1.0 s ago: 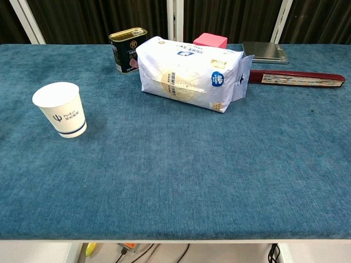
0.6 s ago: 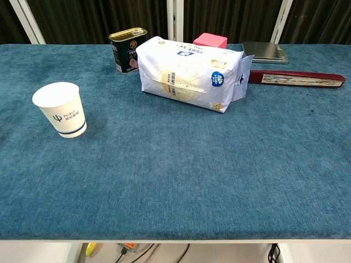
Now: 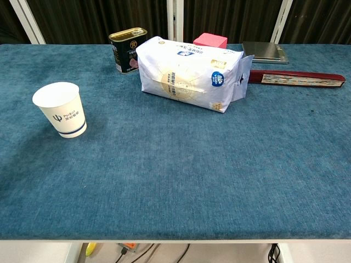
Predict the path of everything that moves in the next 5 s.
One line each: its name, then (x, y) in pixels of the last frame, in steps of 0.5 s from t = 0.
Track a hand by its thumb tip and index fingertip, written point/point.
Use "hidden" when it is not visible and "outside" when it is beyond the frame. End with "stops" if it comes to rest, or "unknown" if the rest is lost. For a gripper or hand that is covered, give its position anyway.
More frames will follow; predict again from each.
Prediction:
white paper cup with blue stripe: (63, 110) (63, 110) (63, 110) (64, 108) (75, 98) (86, 94) (84, 110) (81, 111) (81, 111) (81, 111) (82, 108)
five-fingered robot hand: outside (41, 129)/(95, 72) (49, 125)/(95, 88) (55, 118)/(85, 93) (68, 107)/(87, 84) (79, 102)/(90, 76) (75, 117)/(90, 84) (69, 117)/(91, 78) (74, 128)/(107, 85) (80, 138)/(115, 106) (85, 129)/(112, 104)

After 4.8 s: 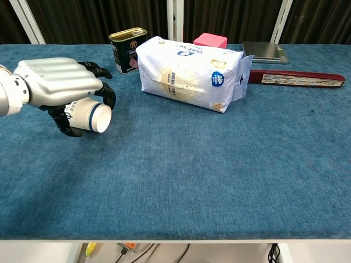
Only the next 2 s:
white paper cup with blue stripe: (81, 111) (84, 102) (71, 95) (63, 100) (60, 108)
five-fingered robot hand: (81, 134)/(111, 109) (90, 121)/(113, 96) (77, 103)/(89, 76) (69, 104)/(75, 76) (66, 112)/(71, 68)

